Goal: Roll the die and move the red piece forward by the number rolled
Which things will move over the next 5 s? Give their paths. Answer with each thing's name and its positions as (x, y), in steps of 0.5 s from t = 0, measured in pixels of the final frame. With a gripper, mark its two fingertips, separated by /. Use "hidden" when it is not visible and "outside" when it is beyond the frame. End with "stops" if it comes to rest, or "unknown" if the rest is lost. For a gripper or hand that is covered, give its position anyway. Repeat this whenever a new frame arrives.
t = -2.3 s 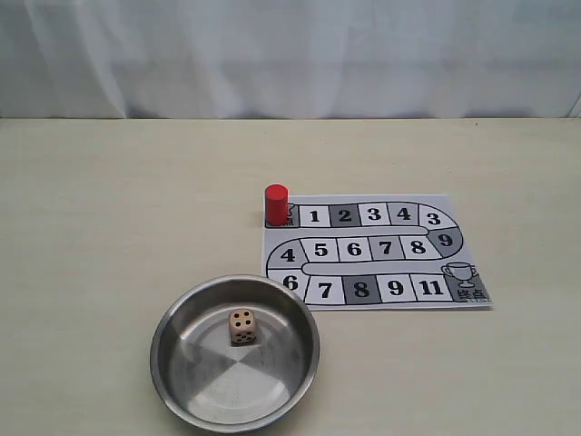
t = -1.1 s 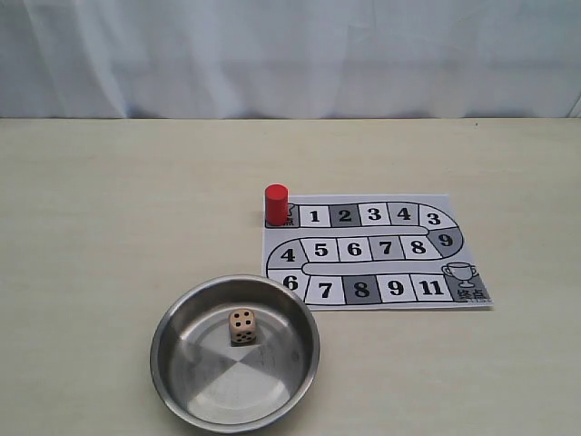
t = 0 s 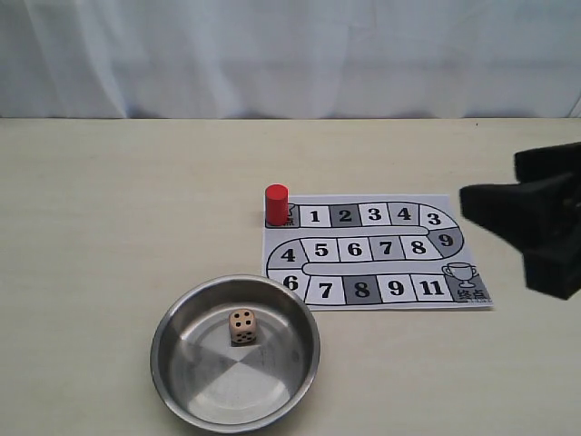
wooden die: (242, 327) (242, 327) hidden hidden hidden hidden hidden hidden hidden hidden (476, 259)
robot's right gripper: (465, 198)/(517, 166) (340, 288)/(379, 248) (246, 367)/(288, 317) (196, 355)/(244, 317) (203, 331)/(250, 304) (200, 339)/(245, 312) (212, 339)/(255, 314) (216, 338)/(253, 317) (221, 334)/(248, 318) (239, 309)/(269, 296) (384, 268)/(412, 260)

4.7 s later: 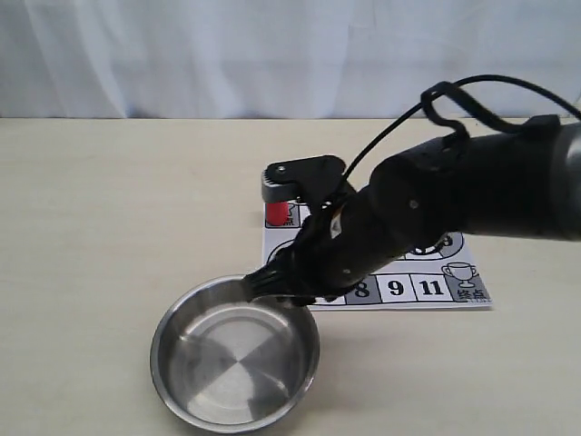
wooden die: hidden (476, 259) (579, 254) hidden (521, 268) (517, 298) (515, 312) stops
robot's right gripper: (277, 293)/(307, 283) (448, 256)/(478, 252) (574, 249)/outside outside (507, 231)/(561, 236) (503, 228)/(560, 233) (509, 234)/(562, 238) (527, 290)/(530, 290) (535, 321)/(539, 320) (530, 337)/(534, 337) (530, 307)/(533, 306)

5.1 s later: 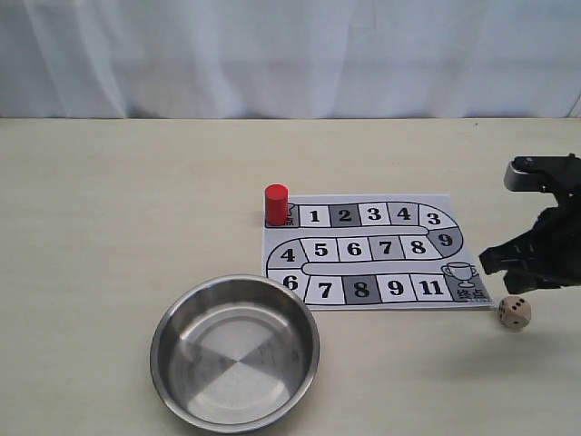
red cylinder game piece: (277, 204) (277, 204) (277, 204) (277, 205) (277, 205) (277, 206) hidden (308, 190) (314, 200) (329, 189) (343, 183)
robot's right gripper: (512, 285)/(515, 285) (384, 229)/(405, 220) (289, 194)/(328, 182) (263, 184)/(298, 173) (253, 193)/(288, 182) (255, 203)/(289, 192) (259, 193)/(283, 186) (292, 187)/(316, 181) (294, 202)/(317, 195) (312, 171)/(336, 166) (323, 188)/(346, 182)

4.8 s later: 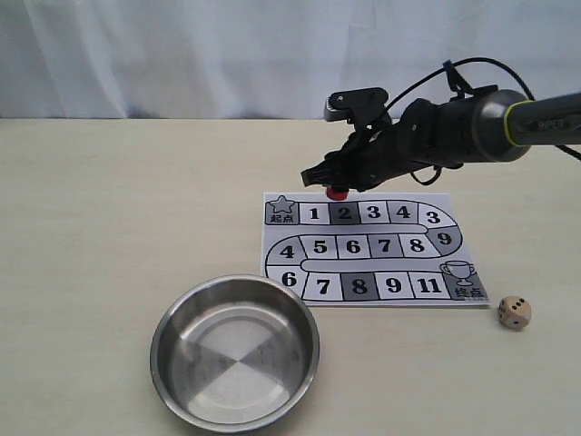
red cylinder game piece: (338, 183) (351, 183) (364, 184) (378, 185) (376, 190) (375, 194) stops
robot's right gripper: (321, 181)/(345, 176) (327, 202)/(349, 196) (332, 188)/(355, 181) (362, 185)/(385, 179) (360, 199)/(383, 194) (357, 202)/(380, 197) (356, 204)/(382, 199) (353, 193)/(385, 189) (355, 160)/(388, 156) (479, 216)/(482, 216) (515, 229)/(518, 229)

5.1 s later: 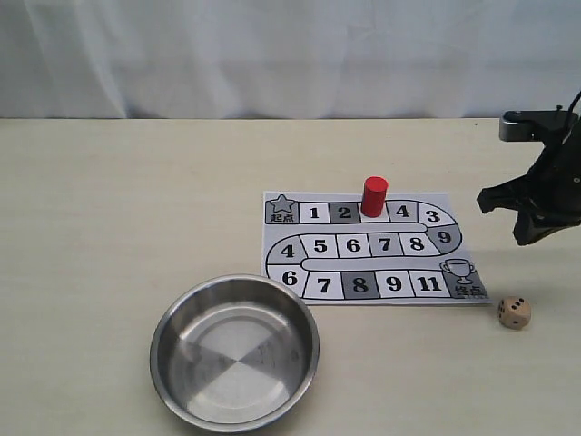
robot's right gripper: (519, 235)/(523, 235) (531, 236)/(535, 236) outside outside outside outside outside outside outside stops

